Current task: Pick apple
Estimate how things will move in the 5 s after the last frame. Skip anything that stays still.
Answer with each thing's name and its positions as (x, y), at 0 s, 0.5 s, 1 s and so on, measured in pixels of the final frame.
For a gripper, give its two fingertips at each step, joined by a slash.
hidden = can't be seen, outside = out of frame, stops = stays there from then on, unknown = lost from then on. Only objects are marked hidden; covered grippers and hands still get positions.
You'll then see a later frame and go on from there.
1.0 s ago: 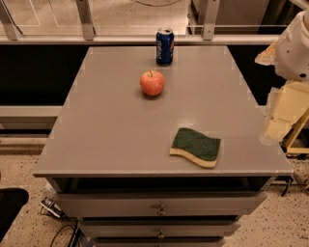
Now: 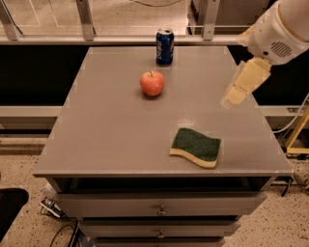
red apple: (152, 83) (152, 83) (152, 83) (152, 83) (152, 83) (152, 83) (152, 83) (145, 84) (141, 85) stops
robot gripper with beige fingers: (225, 105)/(237, 40) (193, 87)/(214, 30) (180, 77)/(205, 22) (173, 77)/(201, 24) (162, 88)/(190, 45) (146, 94)/(173, 55) (133, 98)/(158, 62) (128, 97)/(146, 71) (129, 92)/(138, 76) stops

